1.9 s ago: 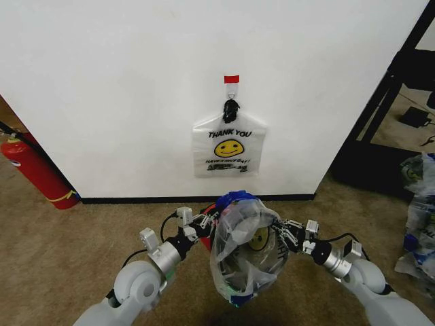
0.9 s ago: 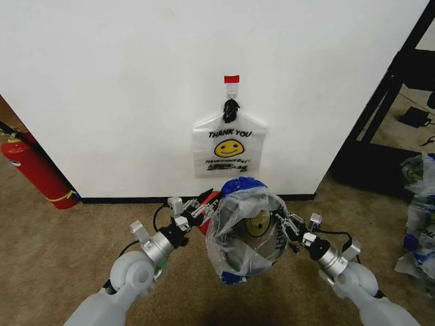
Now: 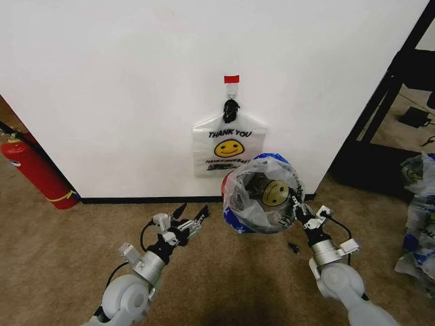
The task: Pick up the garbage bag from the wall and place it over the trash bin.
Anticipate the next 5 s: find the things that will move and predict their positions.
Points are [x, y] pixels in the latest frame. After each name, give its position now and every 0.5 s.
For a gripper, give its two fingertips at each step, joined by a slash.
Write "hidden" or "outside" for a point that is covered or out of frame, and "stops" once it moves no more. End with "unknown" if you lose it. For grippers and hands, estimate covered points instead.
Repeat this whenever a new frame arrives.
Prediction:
translucent smiley garbage bag with blue handles: [263, 194] [264, 189] [259, 190] [258, 190] [256, 188] [254, 188] [247, 194] [248, 193] [253, 188] [244, 195] [225, 211]
red trash bin: [261, 194] [260, 189] [257, 190] [256, 189] [254, 188] [249, 188] [244, 195] [244, 194] [250, 188] [242, 196] [225, 213]
robot's left gripper: [187, 205]/[206, 207] [213, 229]/[232, 236] [216, 220]/[235, 226] [222, 218]/[233, 221] [222, 218]/[222, 218] [218, 216]/[218, 216] [209, 211]/[209, 211] [209, 212]/[209, 212] [209, 225]/[218, 231] [170, 222]/[192, 226] [204, 222]/[214, 224]
robot's right gripper: [293, 189]/[292, 189] [293, 186]/[293, 186] [289, 186]/[289, 186] [288, 185]/[288, 184] [287, 183]/[287, 183] [282, 184]/[282, 184] [274, 192]/[274, 192] [275, 192]/[274, 191] [281, 184]/[281, 184] [281, 191]/[281, 191] [252, 204]/[252, 204]

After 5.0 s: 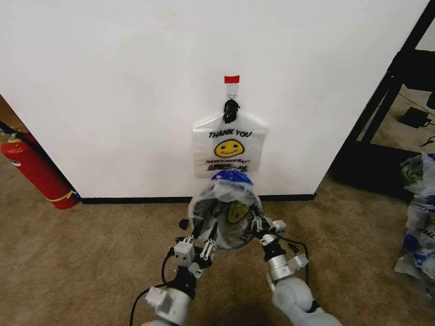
translucent smiley garbage bag with blue handles: [225, 211] [203, 223] [194, 229] [191, 227] [186, 229] [185, 229] [186, 230] [187, 230] [187, 231] [183, 235] [186, 233]
red trash bin: [225, 213] [203, 225] [196, 230] [192, 228] [187, 230] [186, 230] [187, 230] [188, 231] [187, 231] [184, 235] [187, 233]
robot's left gripper: [204, 222]/[214, 224] [199, 222]/[199, 222] [192, 217]/[192, 217] [193, 215]/[193, 215] [201, 214]/[201, 214] [202, 213]/[202, 213] [199, 208]/[199, 208] [193, 204]/[193, 204] [199, 216]/[199, 216] [201, 204]/[201, 204] [194, 208]/[194, 208]
robot's right gripper: [252, 204]/[252, 204] [230, 212]/[229, 212] [224, 215]/[223, 215] [221, 213]/[221, 214] [217, 214]/[217, 214] [217, 215]/[217, 215] [216, 218]/[216, 218] [216, 219]/[216, 219] [217, 214]/[217, 215] [212, 220]/[211, 221] [215, 217]/[215, 217]

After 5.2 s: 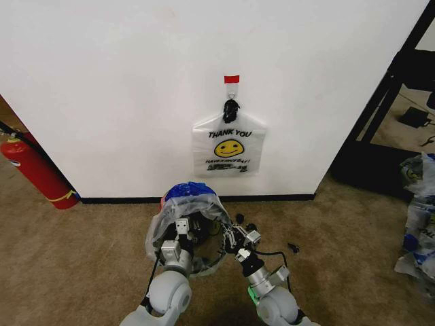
translucent smiley garbage bag with blue handles: [188, 230] [197, 223] [219, 217] [230, 223] [233, 237] [236, 251] [237, 258] [237, 258] [236, 240] [234, 226] [232, 230]
red trash bin: [189, 230] [198, 223] [219, 218] [228, 223] [230, 237] [231, 251] [231, 257] [230, 256] [232, 238] [233, 227] [232, 233]
robot's left gripper: [195, 211]/[196, 211] [212, 218]/[212, 218] [214, 220]/[214, 220] [207, 186]/[208, 186] [221, 193]/[221, 193] [223, 205]/[223, 205] [217, 207]/[217, 207] [216, 207]/[216, 207] [184, 190]/[193, 193] [145, 203]/[168, 202] [141, 215]/[166, 213]
robot's right gripper: [221, 213]/[221, 213] [228, 209]/[228, 209] [243, 201]/[243, 201] [253, 208]/[253, 208] [252, 223]/[252, 224] [251, 220]/[251, 220] [250, 222]/[250, 223] [252, 220]/[252, 220] [261, 207]/[261, 207] [260, 213]/[260, 213] [259, 222]/[259, 221]

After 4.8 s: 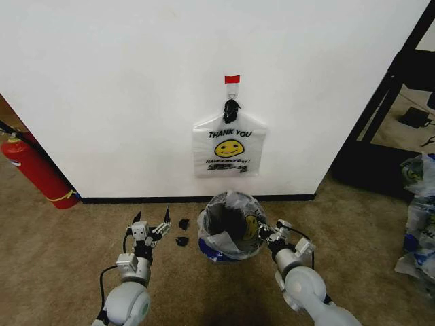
translucent smiley garbage bag with blue handles: [232, 227] [232, 234] [231, 236] [231, 235] [234, 237] [236, 237] [234, 235] stops
red trash bin: [232, 228] [232, 238] stops
robot's left gripper: [141, 213]/[166, 211] [145, 216]/[170, 215] [148, 218]/[173, 217] [149, 222]/[174, 221] [152, 223]/[177, 223] [149, 225]/[175, 225] [149, 226]/[175, 225] [147, 226]/[173, 225] [148, 218]/[173, 218] [176, 216]/[200, 216] [160, 253]/[186, 258]
robot's right gripper: [259, 218]/[259, 218] [260, 226]/[260, 226] [259, 230]/[258, 230] [264, 229]/[254, 223] [285, 247]/[263, 238] [285, 243]/[264, 234] [284, 241]/[263, 232] [283, 239]/[264, 236] [278, 232]/[261, 236] [296, 189]/[274, 193] [304, 179]/[288, 184]

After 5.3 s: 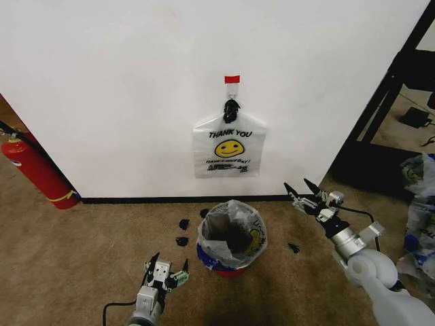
robot's left gripper: [160, 254]/[186, 260] [189, 264]/[214, 267] [195, 264]/[219, 266] [197, 265]/[220, 268] [200, 265]/[224, 268] stops
robot's right gripper: [304, 179]/[288, 184] [305, 182]/[288, 187] [303, 184]/[285, 189] [302, 185]/[284, 190] [304, 203]/[284, 202] [288, 212]/[270, 211] [281, 211]/[266, 213] [279, 215]/[267, 220] [275, 211]/[263, 215] [272, 216]/[259, 221] [272, 215]/[259, 222]

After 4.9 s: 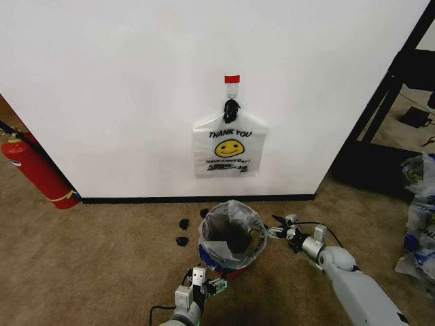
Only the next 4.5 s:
robot's right gripper: [272, 215]/[259, 222] [272, 215]/[260, 223] [275, 214]/[264, 230] [271, 209]/[261, 227] [267, 209]/[260, 219] [262, 212]/[255, 223] [259, 214]/[256, 220] [259, 217]/[259, 217] [260, 219]/[260, 220] [258, 222]/[258, 222]

